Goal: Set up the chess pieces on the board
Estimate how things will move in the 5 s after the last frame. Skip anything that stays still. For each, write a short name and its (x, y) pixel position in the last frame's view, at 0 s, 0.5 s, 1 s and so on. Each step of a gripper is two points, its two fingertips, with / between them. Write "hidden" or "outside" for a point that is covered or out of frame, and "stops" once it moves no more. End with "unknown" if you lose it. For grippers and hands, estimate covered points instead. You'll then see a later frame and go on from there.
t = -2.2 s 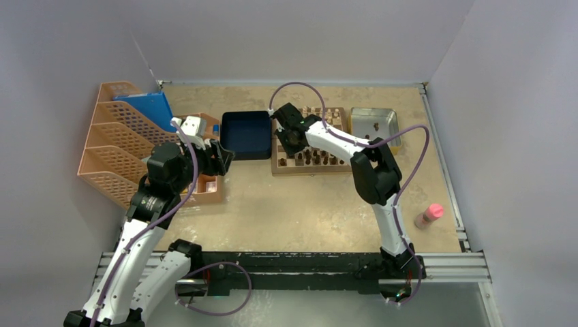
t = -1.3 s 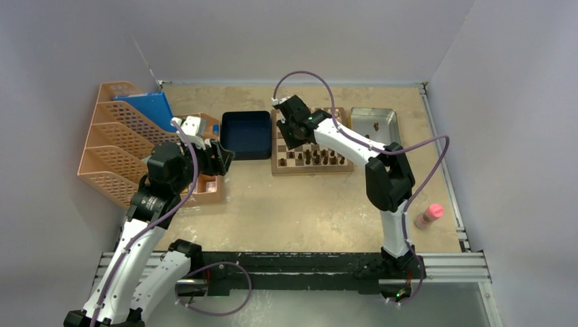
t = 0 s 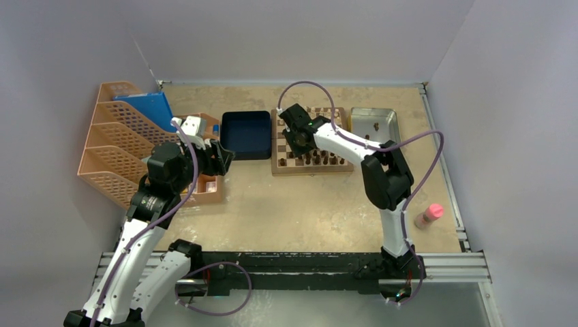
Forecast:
robot's right gripper: (297, 154)/(302, 151) (299, 156)/(301, 155) (298, 155)/(302, 153) (295, 152)/(301, 149) (296, 142)/(303, 139) (302, 154)/(311, 151) (304, 154)/(314, 149) (308, 157)/(314, 154) (307, 156)/(311, 155) (304, 157)/(311, 154) (314, 137)/(324, 135)

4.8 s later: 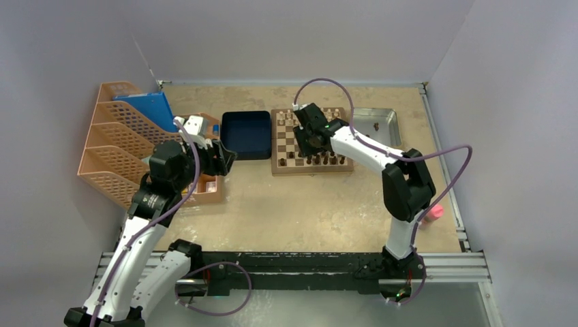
dark chess pawn: (376, 126) hidden (376, 126) (376, 126) (376, 126) (376, 126) hidden (309, 110) stops
robot's left gripper: (219, 149)/(235, 153) (222, 150)/(238, 154) (222, 150)/(239, 154) (221, 150)/(238, 154) (221, 150)/(238, 154) (223, 149)/(240, 153) (240, 129)/(251, 129) (270, 125)/(279, 126) (292, 113)/(299, 115) (301, 108)/(308, 111) (304, 109)/(308, 111)
robot's right gripper: (305, 152)/(314, 149) (350, 108)/(361, 109) (375, 116)/(384, 118) (374, 120)/(381, 121) (376, 123)/(379, 124) (375, 120)/(378, 121) (353, 100)/(355, 101) (312, 106)/(312, 108) (308, 101)/(308, 103) (308, 101)/(307, 104) (304, 103)/(303, 106)

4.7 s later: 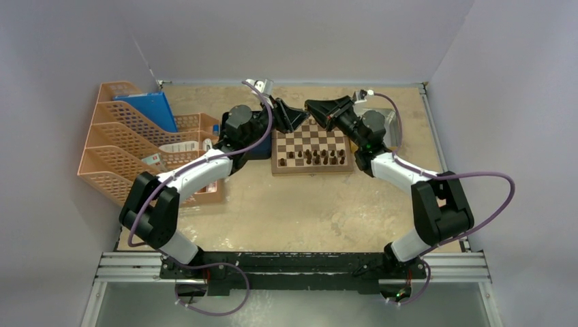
dark chess pawn: (306, 109) (304, 111) (299, 120) (291, 141) (283, 161) (279, 173) (279, 174) (279, 173) (276, 169) (272, 164) (270, 162)
robot's left gripper: (303, 110)/(309, 112) (305, 110)/(307, 111) (299, 118)/(300, 119) (281, 155)/(282, 155) (277, 172)/(278, 172) (276, 174)/(277, 174) (278, 174)/(279, 174) (277, 173)/(278, 173) (272, 165)/(274, 165) (270, 162)/(271, 162) (269, 150)/(271, 151)
robot's right gripper: (306, 102)/(306, 104) (304, 103)/(304, 106) (312, 112)/(314, 117) (308, 128)/(315, 118) (282, 168)/(283, 153) (278, 176)/(278, 166) (278, 180)/(277, 170) (277, 174)/(277, 170) (272, 169)/(273, 166) (269, 167)/(270, 163) (272, 172)/(278, 156)

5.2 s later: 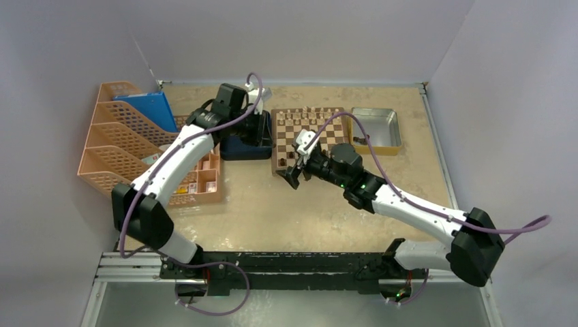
robot's left gripper: (272, 144)/(273, 144) (283, 140)/(285, 141) (281, 151)/(283, 152) (281, 153)/(282, 153) (282, 153)/(284, 154) (281, 154)/(284, 155) (281, 153)/(285, 155) (281, 146)/(288, 148) (261, 122)/(277, 126) (243, 155)/(264, 164) (246, 153)/(267, 163)
robot's right gripper: (276, 170)/(291, 146) (294, 147)/(320, 138) (306, 139)/(334, 135) (307, 139)/(335, 135) (307, 139)/(335, 135) (307, 139)/(335, 135) (307, 140)/(335, 137) (306, 141)/(333, 138) (309, 137)/(332, 136) (334, 133)/(354, 137) (361, 128)/(378, 136)

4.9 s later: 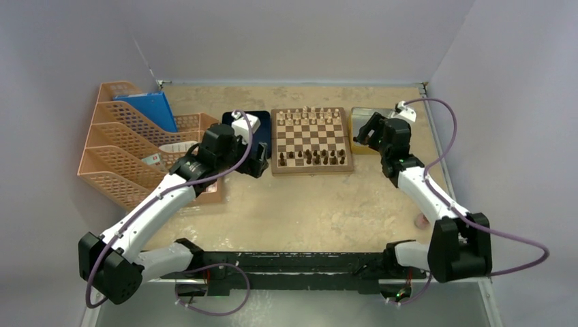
slender dark chess piece: (358, 140) (358, 140) (358, 140) (358, 139) (359, 136) (361, 135) (361, 135) (361, 135) (366, 135) stops
robot's left gripper: (246, 154)/(267, 164) (242, 162)/(265, 171) (241, 173)/(263, 178) (244, 177)/(265, 182) (245, 177)/(266, 182) (246, 175)/(267, 180) stops
robot's right gripper: (361, 129)/(379, 137) (366, 125)/(377, 132) (372, 117)/(381, 121) (366, 139)/(374, 142) (365, 141)/(373, 143) (369, 140)/(371, 140) (372, 132)/(377, 134) (366, 133)/(373, 136) (369, 135)/(372, 137) (372, 126)/(379, 129) (370, 126)/(377, 127)

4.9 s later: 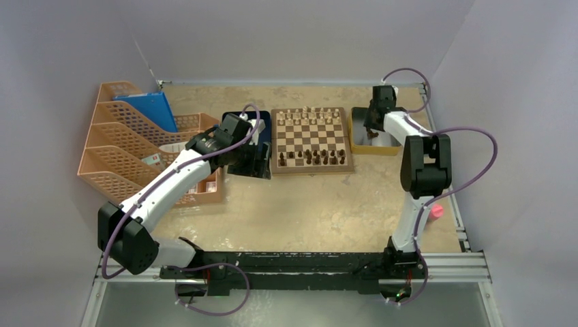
slender dark chess piece: (369, 133) hidden hidden (327, 106) (322, 111) (313, 121) (311, 123) (312, 123) (311, 125) (308, 132) (306, 148)
robot's left gripper: (250, 174)/(270, 177) (250, 175)/(269, 178) (256, 162)/(275, 164) (266, 138)/(282, 136) (277, 126)/(289, 122) (298, 119)/(306, 114) (305, 120)/(309, 118) (307, 122)/(310, 120) (309, 122)/(310, 121) (306, 127)/(307, 127) (299, 145)/(301, 146)
robot's right gripper: (370, 125)/(377, 127) (369, 132)/(372, 132) (373, 121)/(376, 121) (353, 109)/(356, 108) (315, 125)/(317, 122) (311, 128)/(313, 125) (310, 126)/(312, 123) (310, 127)/(312, 124) (311, 127)/(313, 124) (320, 124)/(335, 112) (343, 119)/(359, 117)

